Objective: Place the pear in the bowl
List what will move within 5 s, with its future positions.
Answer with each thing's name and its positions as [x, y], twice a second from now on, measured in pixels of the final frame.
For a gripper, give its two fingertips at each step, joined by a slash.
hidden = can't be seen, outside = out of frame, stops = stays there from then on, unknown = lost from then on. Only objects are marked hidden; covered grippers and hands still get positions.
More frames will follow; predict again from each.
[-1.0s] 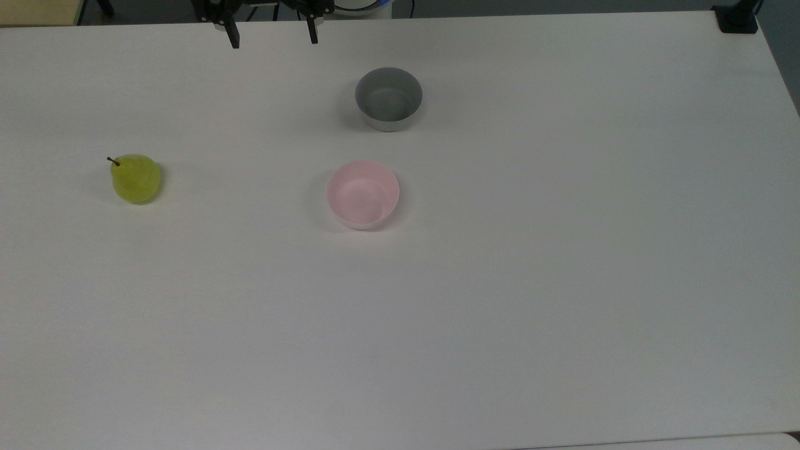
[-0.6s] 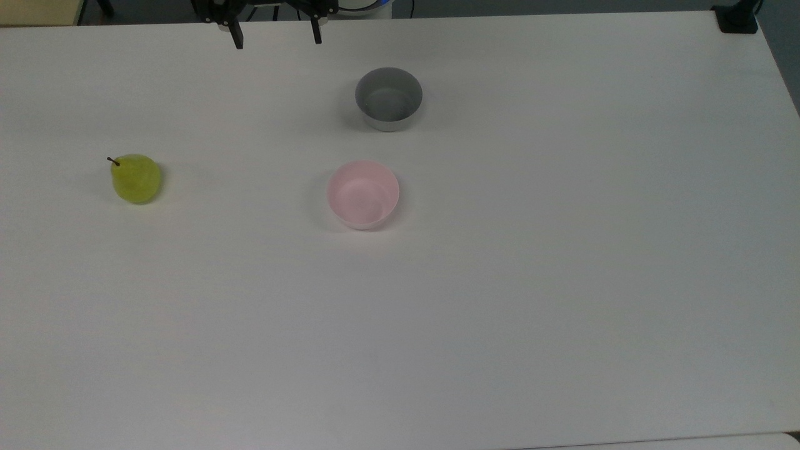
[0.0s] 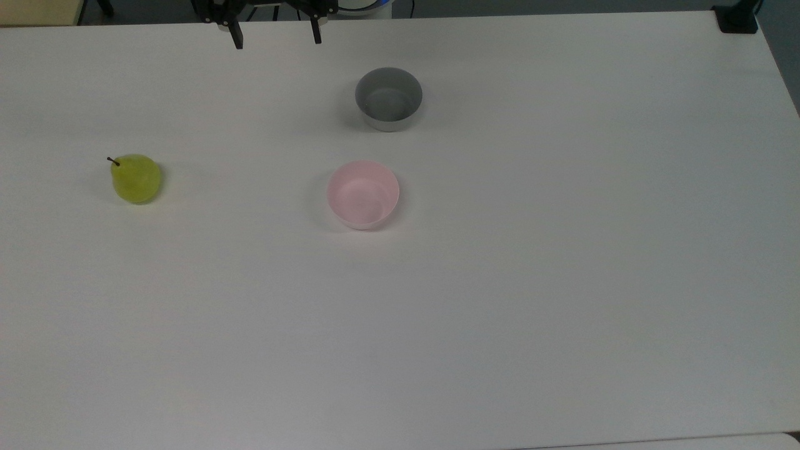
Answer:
green pear: [136, 179] [136, 179] [136, 179] [136, 179] [136, 179] [136, 179] [135, 179] [133, 173] [139, 133] [172, 92] [258, 52]
black two-finger gripper: [240, 49]/[319, 44] [206, 52]/[284, 34] [114, 41]/[195, 29] [75, 98]/[151, 92] [79, 139]/[148, 135] [92, 167]/[156, 163] [105, 179]/[158, 176] [108, 175]/[155, 172] [113, 135]/[163, 131] [144, 95]/[197, 89] [229, 56]/[285, 47]

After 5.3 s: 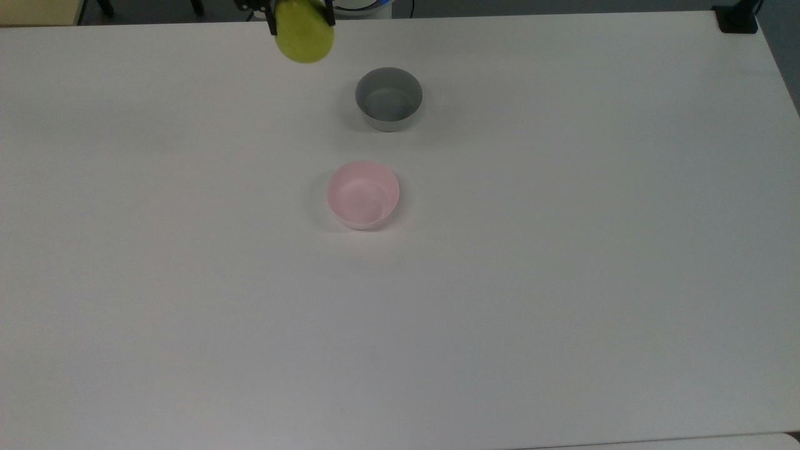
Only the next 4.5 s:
green pear: [304, 30] [327, 93] [351, 150] [365, 179] [368, 192] [364, 198] stops
black two-finger gripper: [274, 35]/[332, 25] [301, 99]/[354, 90] [326, 155]/[374, 147] [342, 183]/[386, 175] [346, 195]/[388, 188] [335, 196]/[388, 188] [314, 167]/[378, 161] [276, 108]/[348, 106] [222, 47]/[298, 48] [200, 28]/[279, 26]

